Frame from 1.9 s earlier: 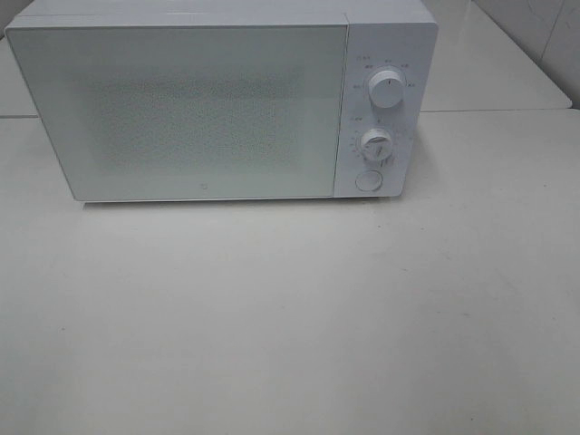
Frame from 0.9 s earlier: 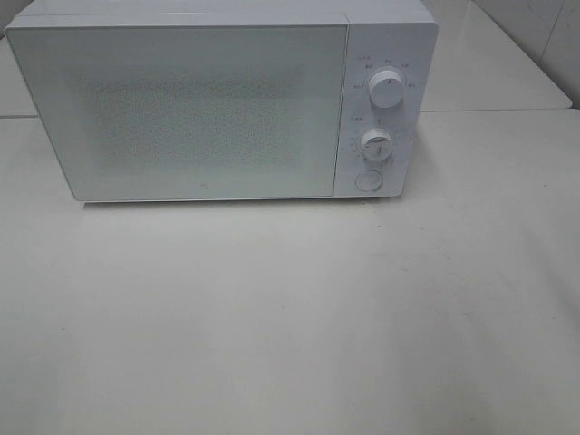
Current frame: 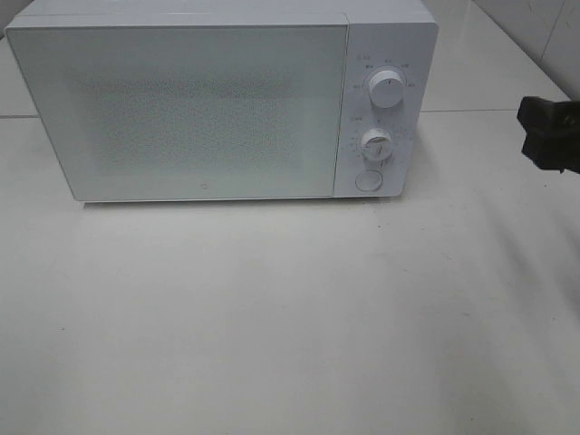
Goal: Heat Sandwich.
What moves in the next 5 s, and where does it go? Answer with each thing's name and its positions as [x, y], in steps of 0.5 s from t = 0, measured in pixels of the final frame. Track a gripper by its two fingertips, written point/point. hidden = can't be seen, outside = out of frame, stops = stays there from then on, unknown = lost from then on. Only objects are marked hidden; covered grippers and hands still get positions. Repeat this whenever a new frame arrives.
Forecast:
black robot gripper: [535, 113]/[544, 113] [475, 174]/[489, 176] [434, 196]/[447, 197] [400, 210]/[413, 213] [405, 195]/[414, 203] [425, 181]/[430, 197] [417, 190]/[421, 205] [410, 199]/[413, 213] [396, 199]/[398, 211] [372, 184]/[374, 193] [370, 178]/[371, 187]

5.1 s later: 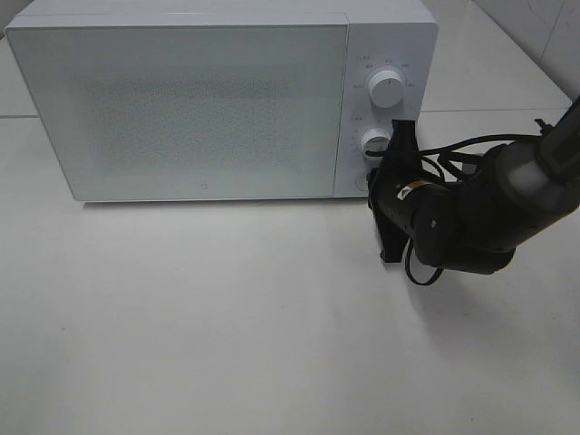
white microwave door: [188, 111] [176, 133] [164, 155] [150, 175] [129, 190] [108, 205] [104, 208] stops
black robot gripper: [370, 177]/[371, 186] [368, 176]/[369, 185] [366, 176]/[367, 185] [364, 175]/[365, 184] [364, 171]/[366, 181] [364, 167]/[366, 177] [372, 194]/[374, 203] [380, 213]/[382, 221] [385, 229]/[388, 235] [400, 266]/[408, 270] [403, 283]/[414, 285]

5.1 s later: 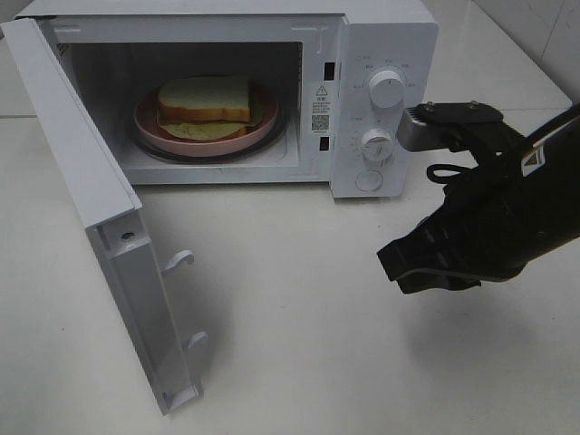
black robot gripper: [403, 285]/[414, 286] [425, 306]/[436, 309] [446, 328]/[458, 331] [468, 350]/[480, 353] [416, 293]/[428, 297] [345, 234]/[357, 237] [291, 199]/[304, 203] [264, 178]/[280, 183] [248, 165]/[259, 178] [232, 153]/[237, 172] [221, 146]/[223, 169]

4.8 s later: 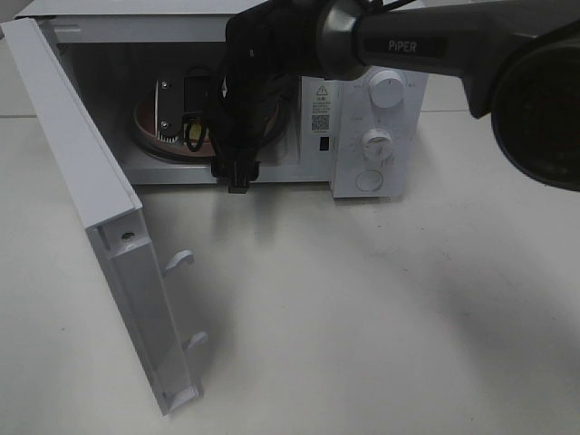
pink plate with sandwich: [207, 118] [207, 118] [209, 114] [217, 111] [219, 113] [221, 117] [219, 118] [214, 122] [216, 135] [230, 142] [264, 152]
black robot gripper: [223, 145]/[225, 169] [217, 147]/[219, 169] [219, 145]/[218, 156] [224, 141]/[223, 150] [230, 144]/[230, 153] [237, 148]/[237, 157] [244, 147]/[244, 157] [246, 149]/[248, 158] [257, 160]/[258, 169] [280, 170]/[281, 179] [321, 184]/[323, 194]

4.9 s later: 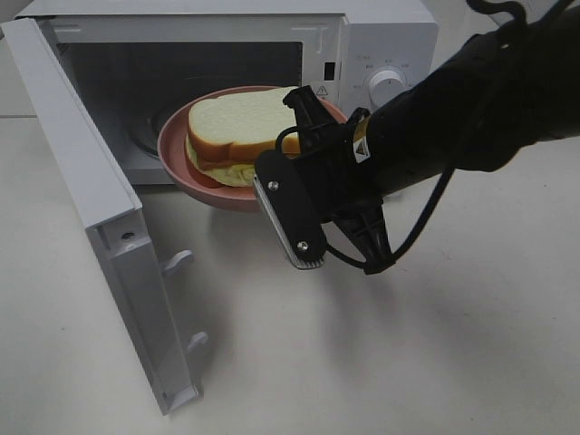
pink plate with sandwich: [256, 149] [296, 164] [348, 190] [405, 200] [470, 203] [543, 201] [575, 209] [578, 223] [578, 236] [578, 248] [578, 260]
black robot gripper: [310, 179]/[313, 189] [363, 200]/[366, 211] [426, 227]/[430, 238] [490, 236]/[493, 248] [554, 240]/[555, 253] [578, 240]/[578, 253] [578, 245]/[578, 258] [578, 253]/[578, 265] [578, 260]/[578, 272] [577, 264]/[572, 276] [574, 268]/[567, 280]

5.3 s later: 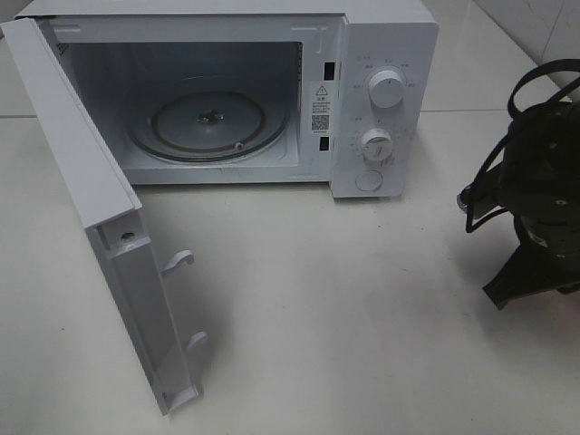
pink plate with sandwich: [578, 267] [578, 276] stops
black robot gripper: [573, 270]/[564, 283] [562, 285]/[551, 301] [550, 288]/[538, 305] [545, 288]/[530, 306] [543, 286]/[523, 306] [536, 269]/[513, 287] [540, 240]/[522, 251] outside outside outside outside

